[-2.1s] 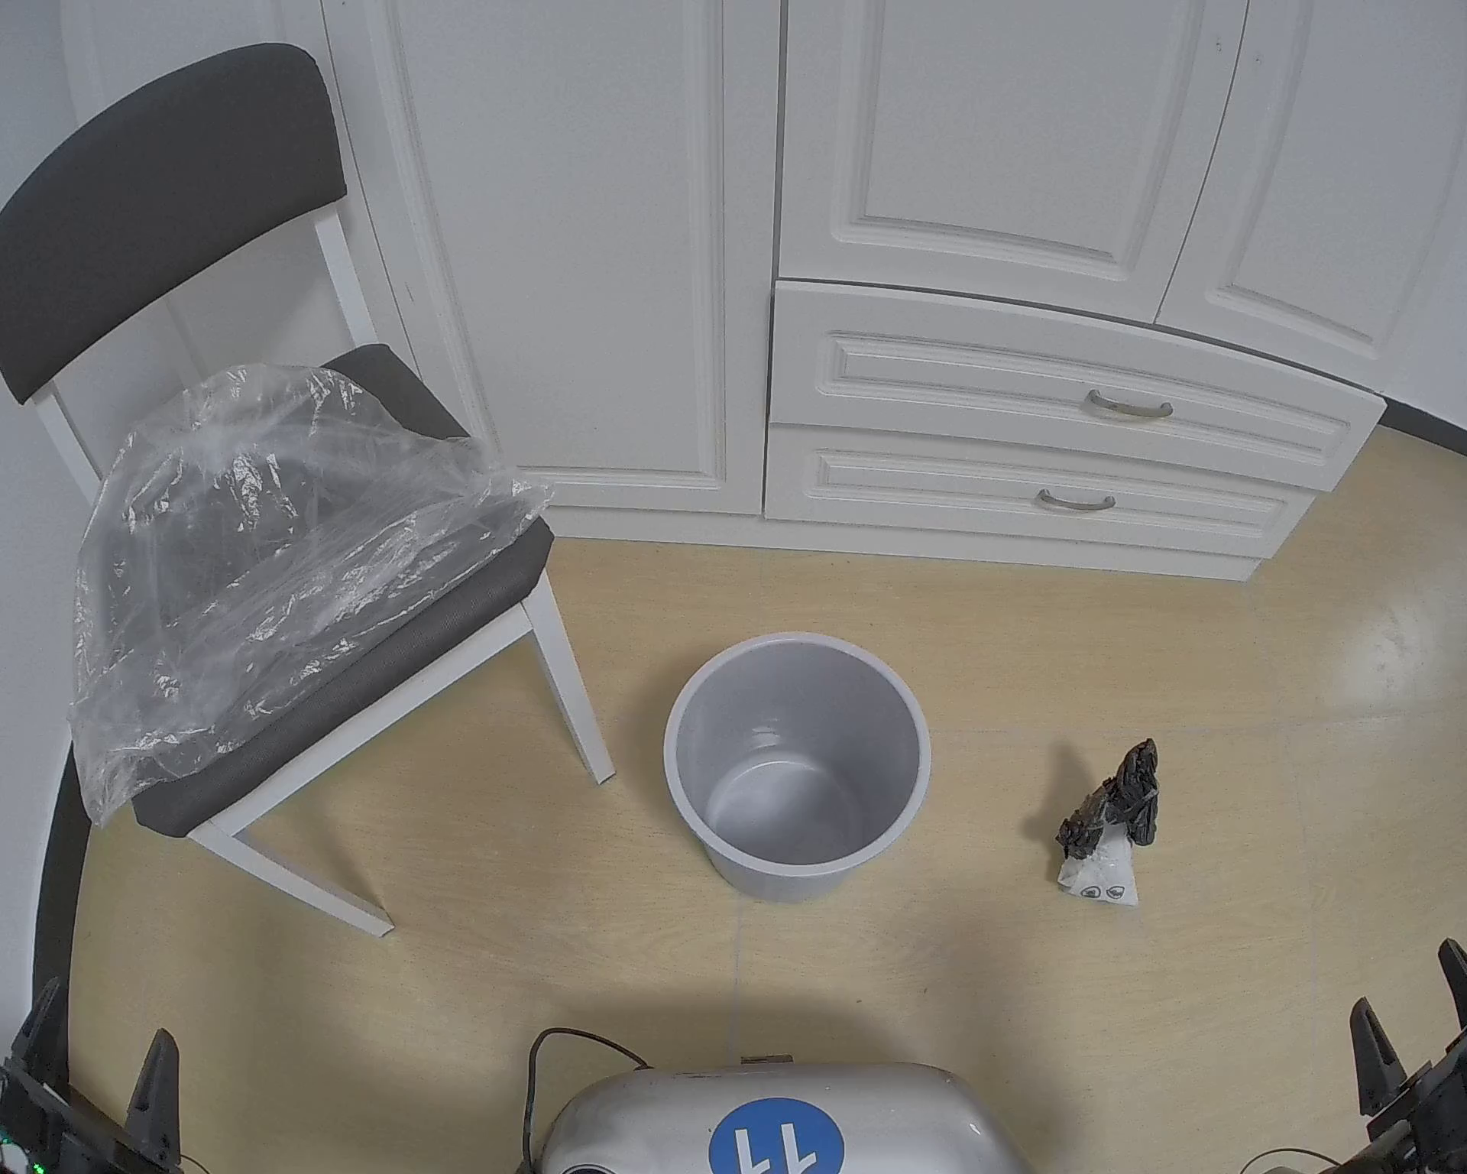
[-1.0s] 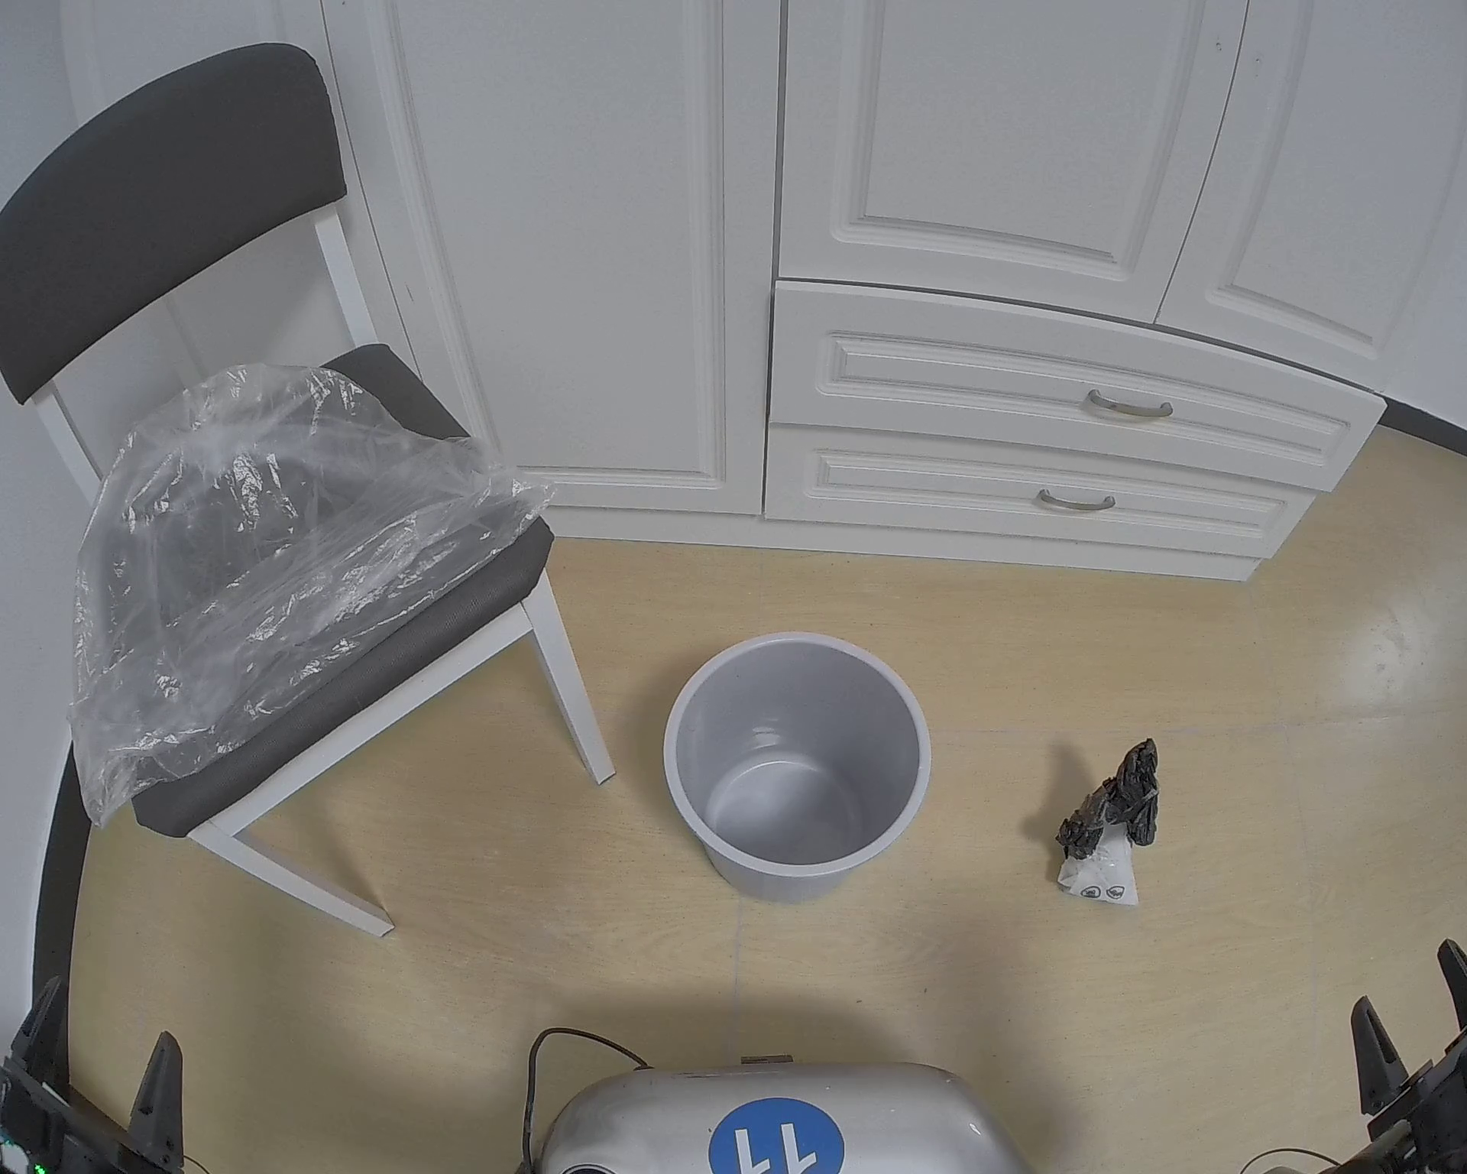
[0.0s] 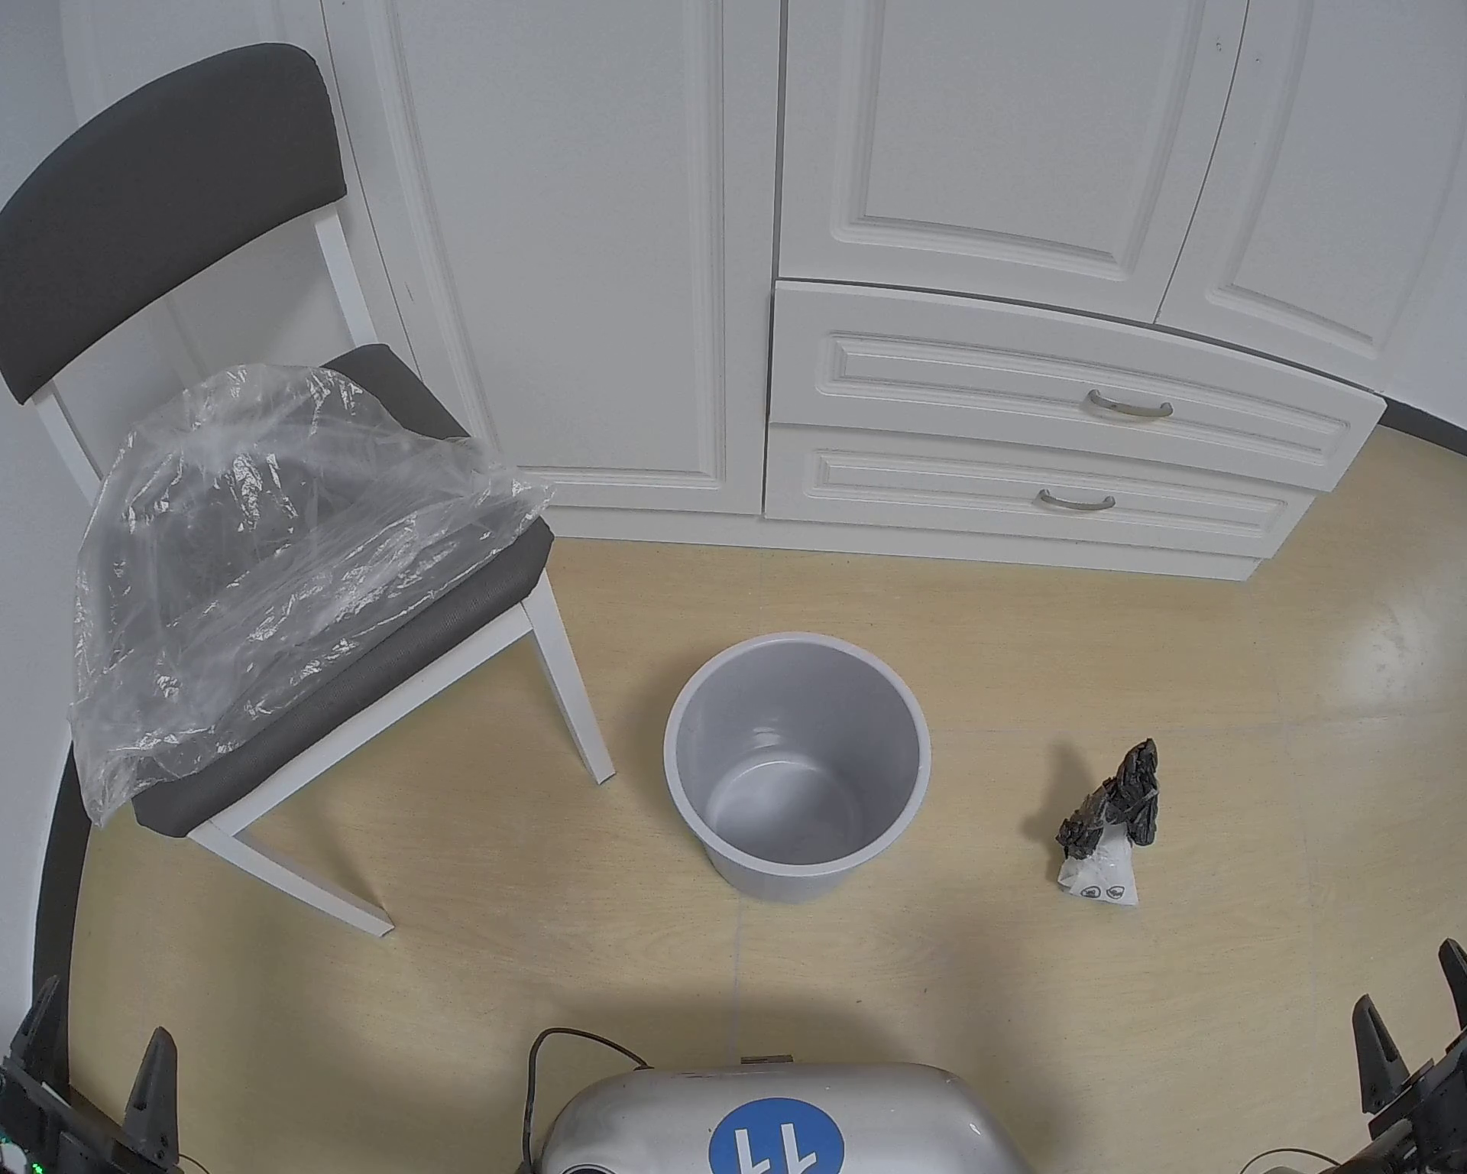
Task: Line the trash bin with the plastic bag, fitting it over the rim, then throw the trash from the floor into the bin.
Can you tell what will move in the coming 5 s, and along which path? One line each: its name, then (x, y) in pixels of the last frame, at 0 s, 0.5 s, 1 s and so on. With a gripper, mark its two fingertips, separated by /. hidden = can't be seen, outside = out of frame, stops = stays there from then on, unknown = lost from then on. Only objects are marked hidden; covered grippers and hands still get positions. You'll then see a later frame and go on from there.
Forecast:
robot's left gripper: (62, 983)/(162, 1031) (14, 934)/(115, 1008) outside/(102, 903) outside/(65, 803) outside/(89, 811) (6, 739)/(95, 828) (16, 724)/(102, 802) (21, 726)/(111, 784) (19, 724)/(113, 742) outside/(73, 668) outside/(75, 659)
robot's right gripper: (1365, 1000)/(1444, 946) (1429, 939)/outside (1408, 754)/outside (1337, 629)/(1416, 624) (1323, 594)/(1400, 605) (1312, 602)/(1390, 613) (1333, 581)/(1406, 595) (1368, 546)/(1430, 567) (1407, 522)/(1456, 545) stops

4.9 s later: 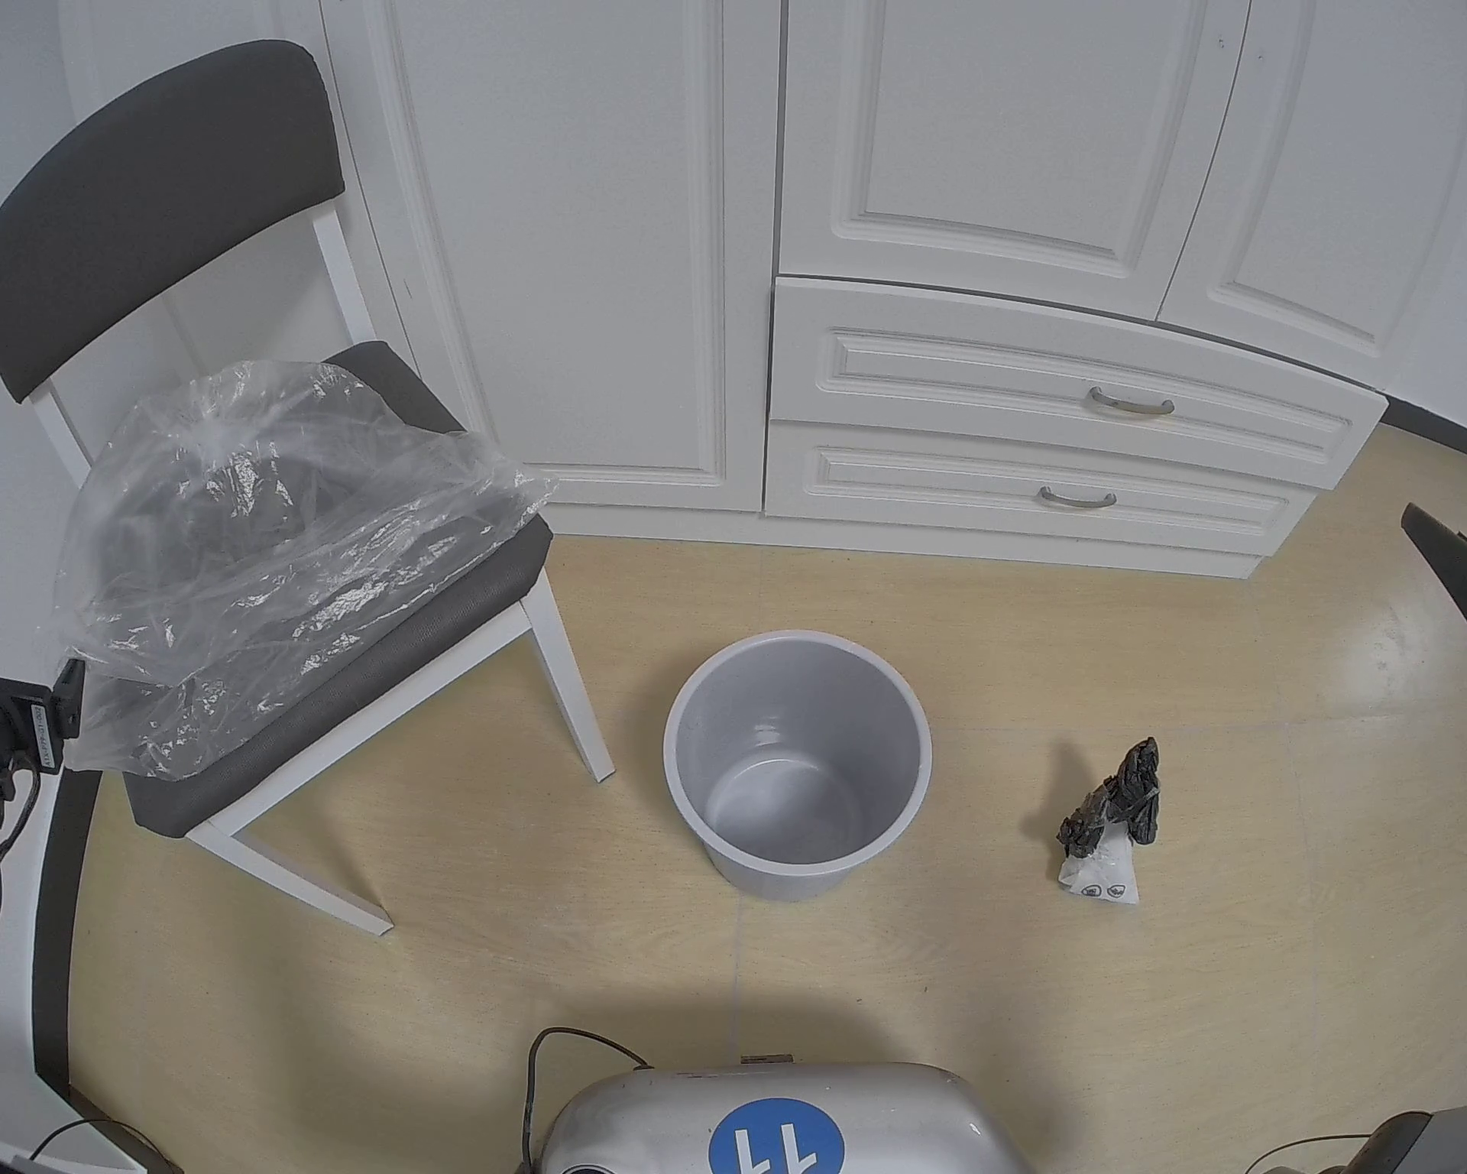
clear plastic bag: (268, 553) (264, 558) (265, 565) (304, 555) (375, 540) (403, 574) (420, 620) (437, 667) (434, 665) (426, 650) (440, 587)
robot's left gripper: outside/(75, 657) (29, 666)/(45, 669) (48, 676)/(53, 677) (110, 590)/(117, 592) (183, 416)/(189, 416) (185, 352)/(190, 352) (223, 347)/(228, 346) (221, 342)/(226, 342) (175, 304)/(181, 303) (173, 284)/(178, 282) (186, 228)/(190, 225)
robot's right gripper: (1413, 513)/(1458, 540) (1409, 516)/(1456, 543) (1402, 523)/(1451, 548) (1384, 565)/(1441, 573) (1339, 631)/(1408, 603) (1246, 750)/(1329, 693) (1145, 846)/(1236, 772) (964, 795)/(1088, 745) (802, 1057)/(940, 959) (702, 930)/(851, 891) (795, 677)/(925, 707)

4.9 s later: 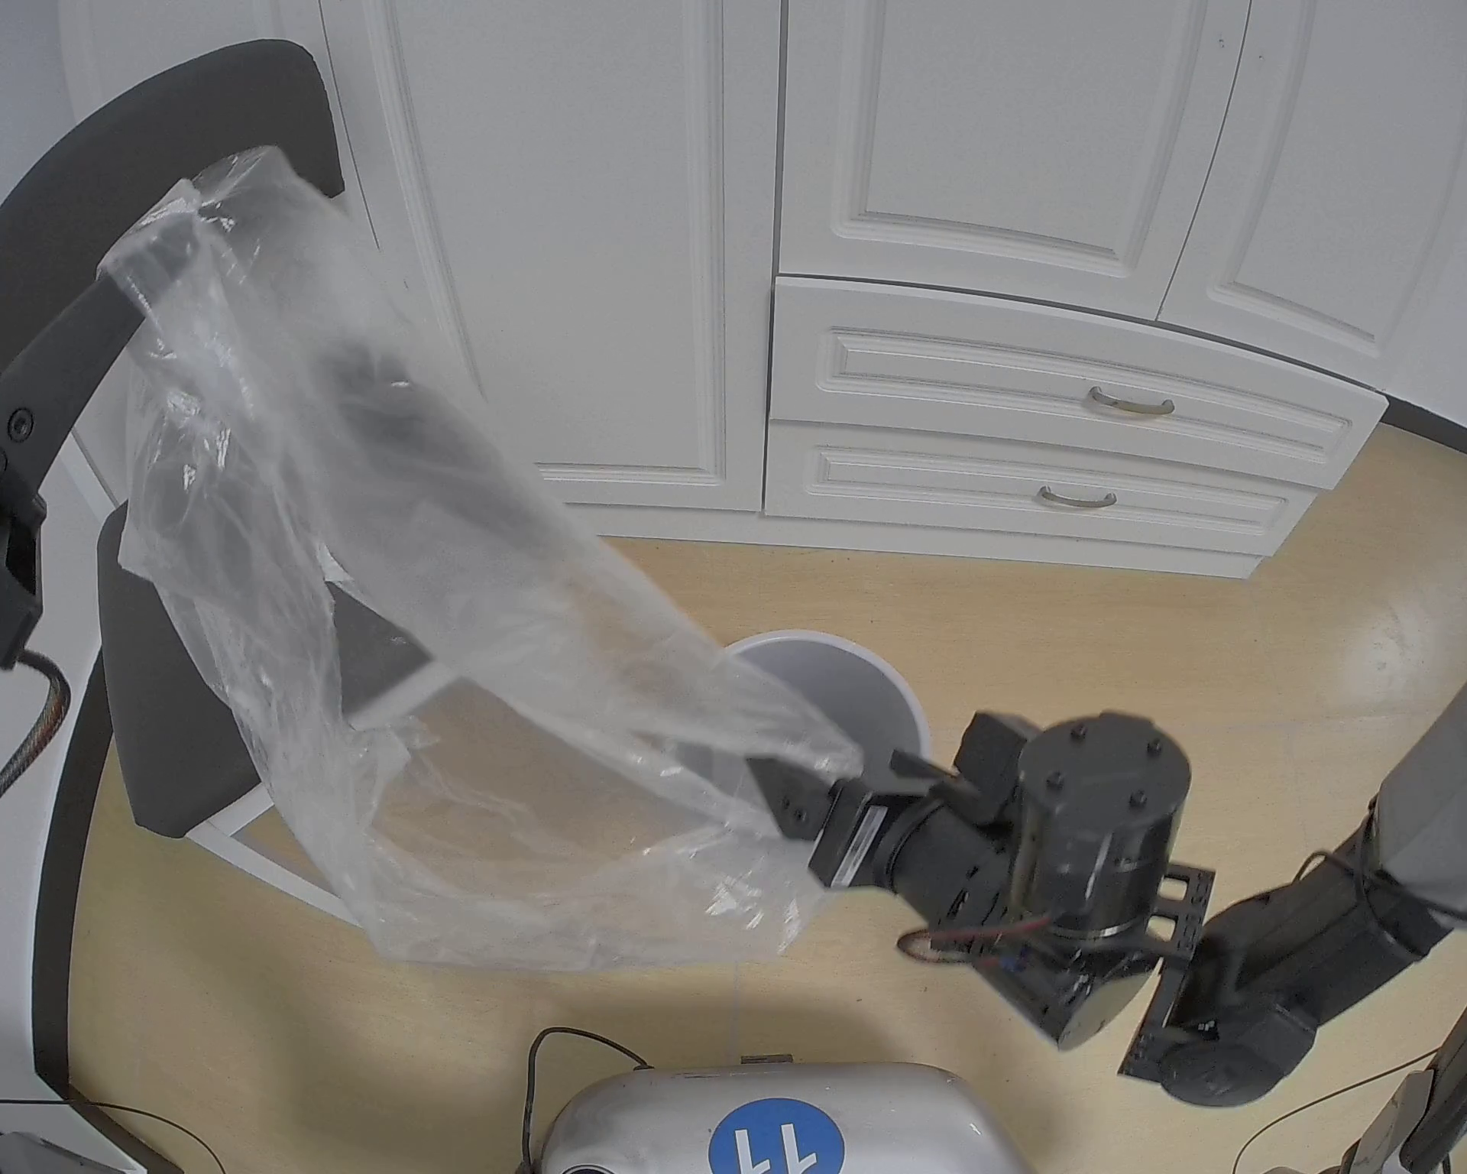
clear plastic bag: (431, 603) (477, 521) (452, 550) (442, 563) (433, 575) (438, 572) (447, 560) (550, 615) (675, 688) (800, 761) (846, 769)
robot's left gripper: (183, 232)/(187, 229) (178, 214)/(181, 210) (143, 154)/(144, 148) (140, 123)/(141, 115) (150, 128)/(152, 121) (160, 132)/(161, 125) (161, 135)/(164, 128) (176, 165)/(178, 159) (336, 472)/(343, 476) (430, 596)/(439, 603) (453, 639)/(462, 644)
robot's right gripper: (758, 742)/(894, 757) (824, 697)/(948, 724) (797, 752)/(888, 794) (759, 830)/(841, 844) (741, 870)/(831, 872) (729, 871)/(821, 872) (733, 850)/(803, 855) (795, 804)/(800, 804) (937, 679)/(942, 677) (1080, 746)/(1086, 742) (1231, 805)/(1236, 801)

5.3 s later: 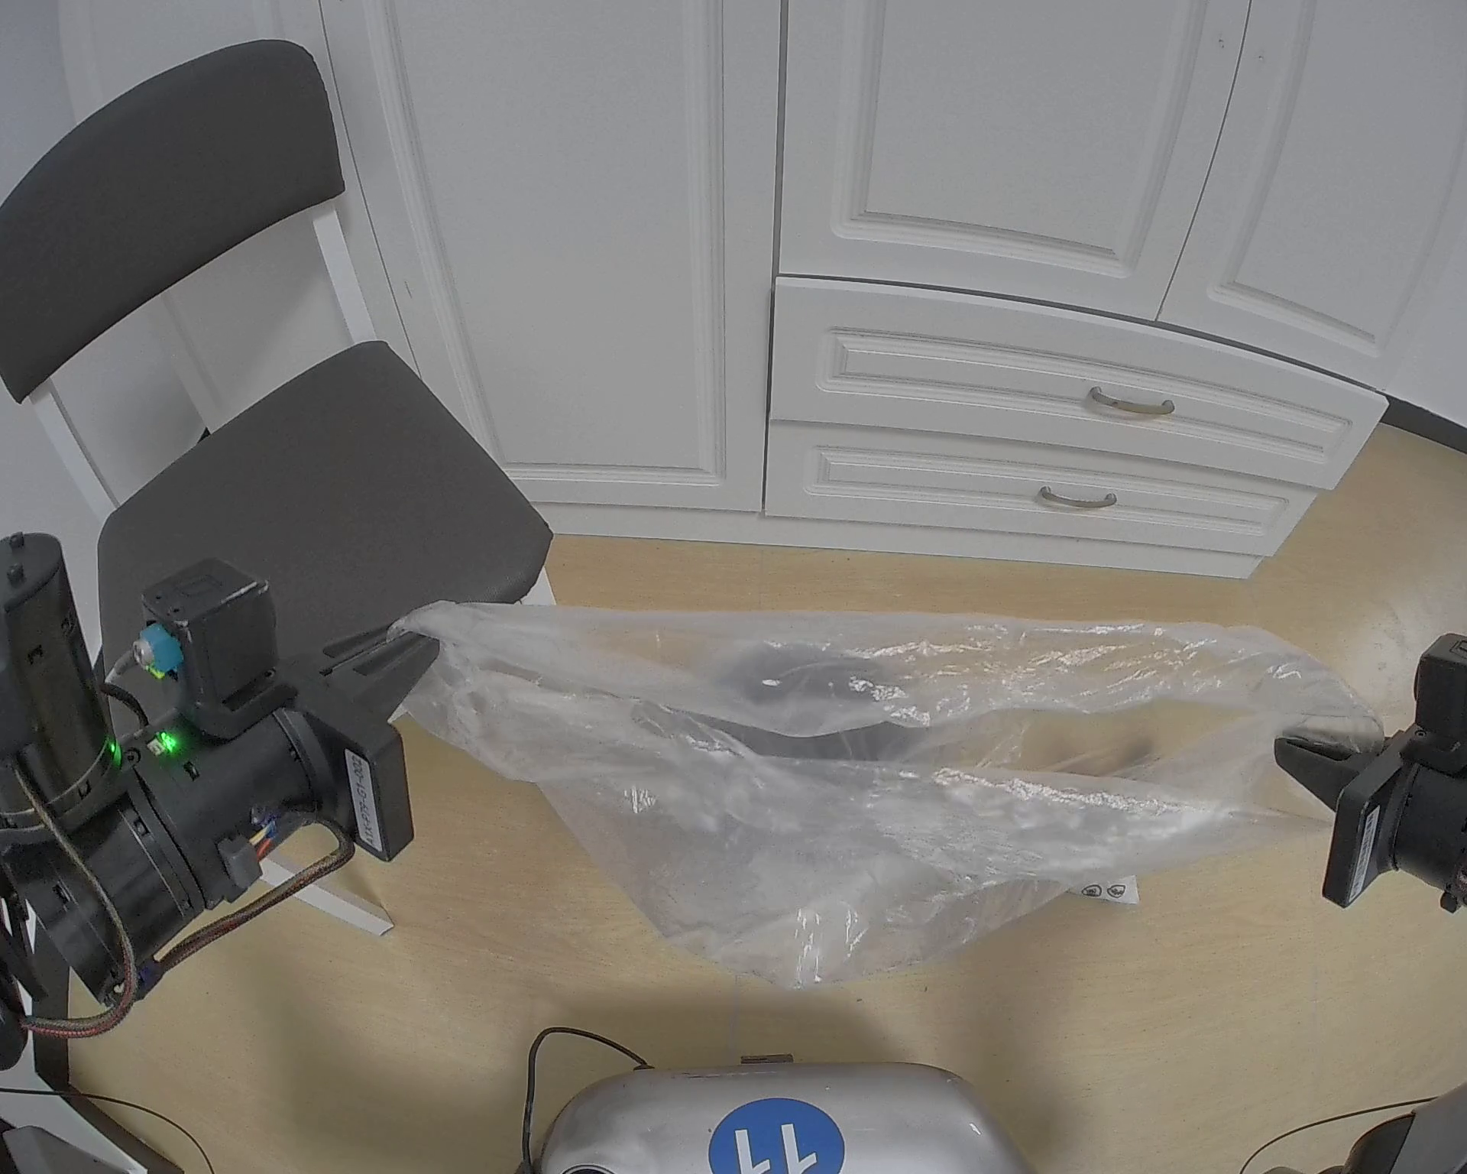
clear plastic bag: (862, 764) (866, 743) (860, 756) (853, 768) (851, 761) (850, 753) (848, 745) (851, 732) (851, 719) (841, 705) (834, 707)
robot's left gripper: (424, 630)/(433, 634) (413, 640)/(422, 644) (420, 640)/(429, 644) (502, 555)/(512, 558) (758, 638)/(770, 642) (901, 646)/(913, 649) (911, 532)/(921, 531) (900, 508)/(909, 506) (909, 558)/(917, 556) (913, 589)/(920, 587) (928, 623)/(935, 621)
robot's right gripper: (1282, 745)/(1288, 741) (1291, 785)/(1297, 781) (1281, 794)/(1287, 789) (1205, 748)/(1211, 744) (1146, 756)/(1152, 751) (1053, 756)/(1060, 751) (964, 713)/(971, 711) (955, 652)/(962, 653) (929, 670)/(935, 671) (912, 628)/(917, 630) (913, 656)/(918, 657)

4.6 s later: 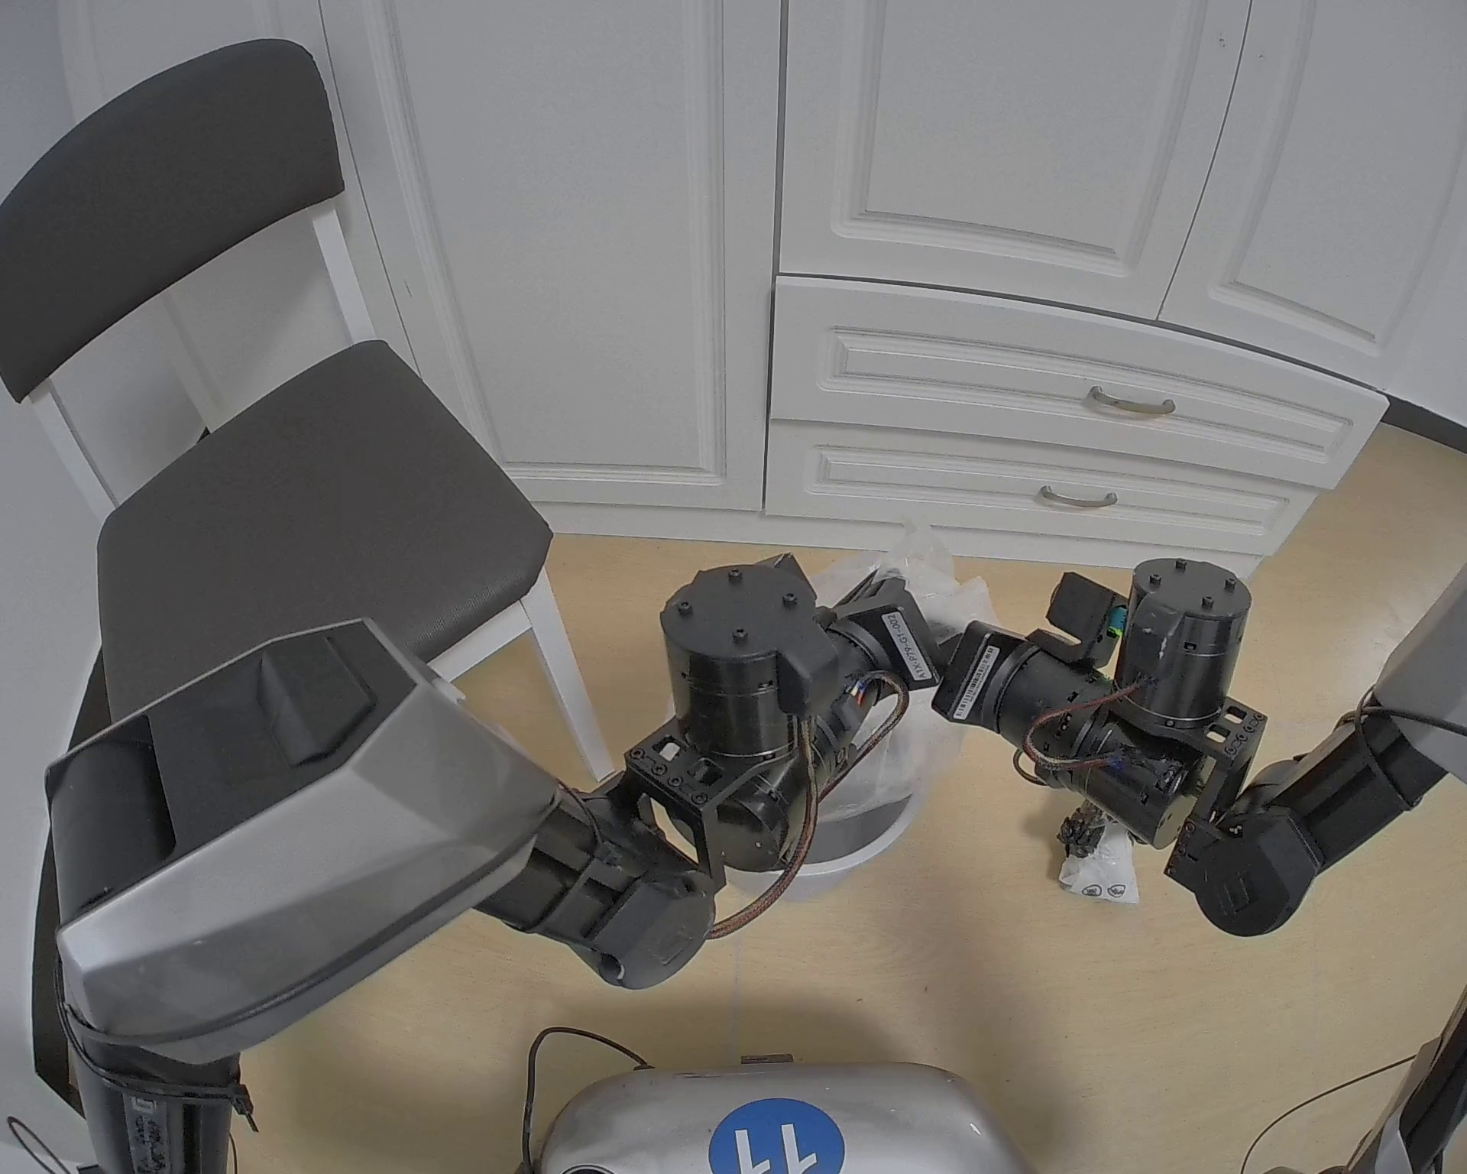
clear plastic bag: (839, 702) (833, 709) (821, 720) (804, 735) (788, 738) (786, 748) (799, 746) (806, 751) (808, 752) (813, 761) (827, 795)
robot's left gripper: (915, 590)/(922, 588) (927, 631)/(934, 630) (845, 657)/(852, 656) (760, 665)/(767, 664) (711, 667)/(717, 665) (702, 684)/(707, 683) (688, 690)/(693, 690) (596, 718)/(603, 719) (570, 720)/(576, 720) (556, 736)/(562, 737) (557, 798)/(563, 801)
robot's right gripper: (915, 622)/(920, 623) (907, 664)/(911, 665) (883, 667)/(888, 668) (824, 731)/(829, 733) (823, 720)/(828, 722) (844, 741)/(848, 743) (890, 727)/(895, 728) (1007, 741)/(1012, 740) (1043, 755)/(1047, 754) (1058, 784)/(1062, 783) (1075, 840)/(1080, 837)

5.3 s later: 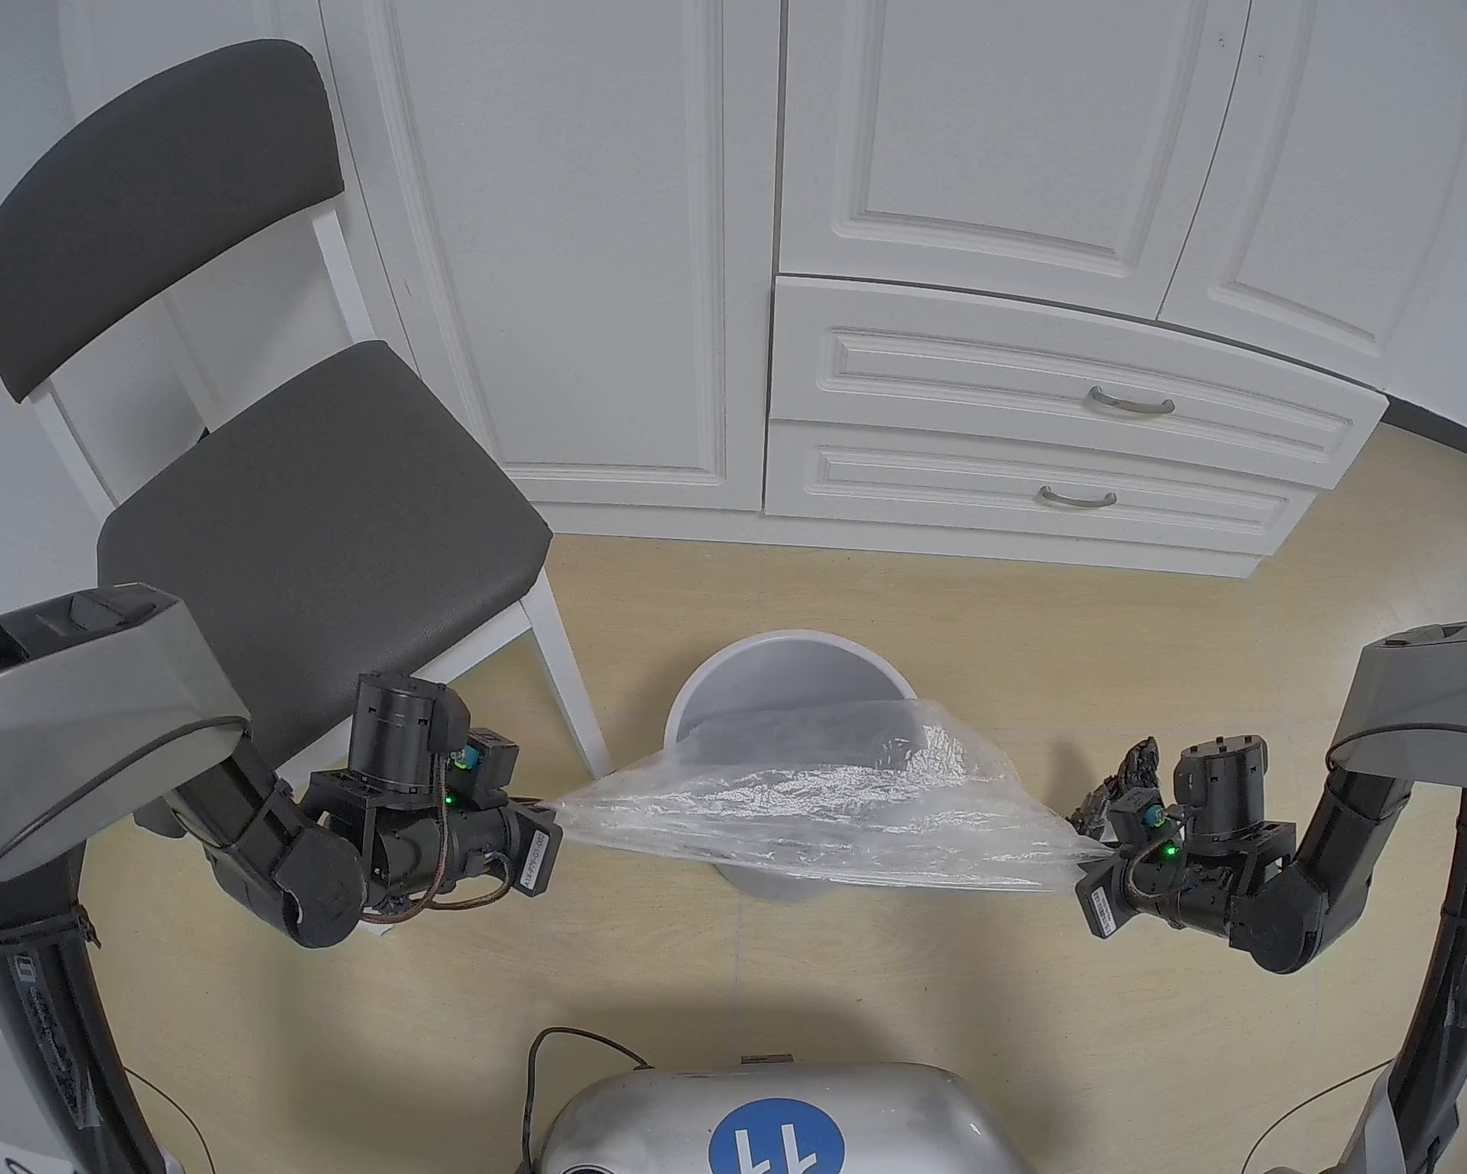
robot's left gripper: (544, 807)/(549, 810) (568, 837)/(573, 840) (610, 788)/(616, 789) (616, 736)/(622, 737) (586, 765)/(592, 765) (590, 766)/(596, 767) (593, 768)/(598, 769) (593, 771)/(598, 772) (594, 766)/(599, 767) (568, 768)/(631, 777) (541, 775)/(639, 791)
robot's right gripper: (1084, 855)/(1088, 851) (1063, 879)/(1067, 876) (1032, 816)/(1037, 813) (1041, 789)/(1045, 787) (1050, 815)/(1054, 812) (1010, 840)/(1078, 803) (1005, 852)/(1074, 783) (1035, 821)/(1102, 753) (922, 742)/(1013, 673) (811, 806)/(873, 695) (779, 822)/(834, 719)

